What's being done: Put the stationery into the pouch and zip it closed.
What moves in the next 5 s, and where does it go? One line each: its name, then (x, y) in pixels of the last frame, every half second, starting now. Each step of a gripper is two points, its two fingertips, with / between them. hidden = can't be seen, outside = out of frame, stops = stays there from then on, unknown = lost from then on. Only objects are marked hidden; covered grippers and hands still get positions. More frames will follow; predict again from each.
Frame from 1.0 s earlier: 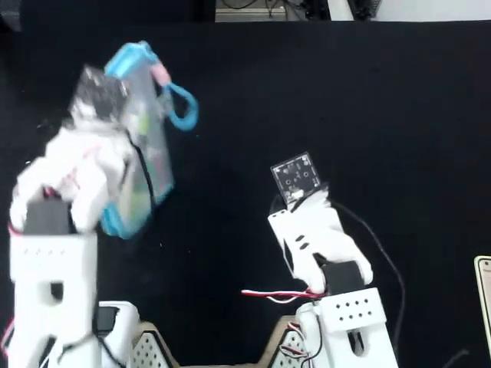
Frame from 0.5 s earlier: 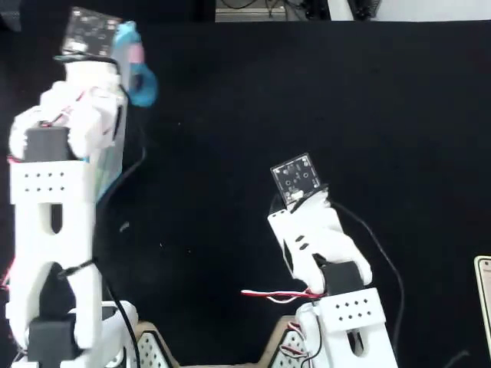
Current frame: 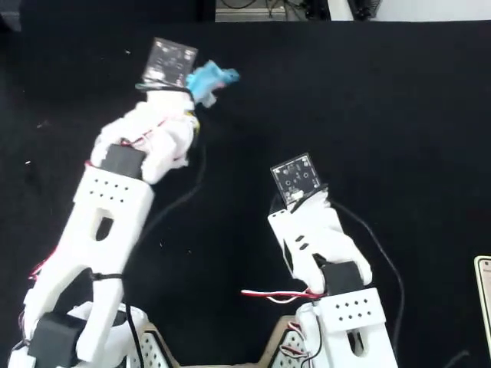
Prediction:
translucent pouch with blue trim: (153, 135) (170, 149) (183, 166) (191, 183) (196, 193) stops
left gripper: (163, 125)/(170, 131) (181, 138)/(187, 148) (178, 151)/(184, 168) (154, 160)/(163, 178) (137, 177)/(147, 193) (129, 207)/(137, 216) (121, 231)/(128, 235) (115, 238)/(122, 241) (113, 242)/(119, 244) stops
right gripper: (288, 214)/(296, 211) (288, 214)/(296, 211) (288, 214)/(296, 211) (288, 215)/(296, 212) (295, 215)/(303, 213) (313, 215)/(321, 213) (325, 218)/(334, 217) (316, 234)/(325, 232) (313, 240)/(321, 238) stops

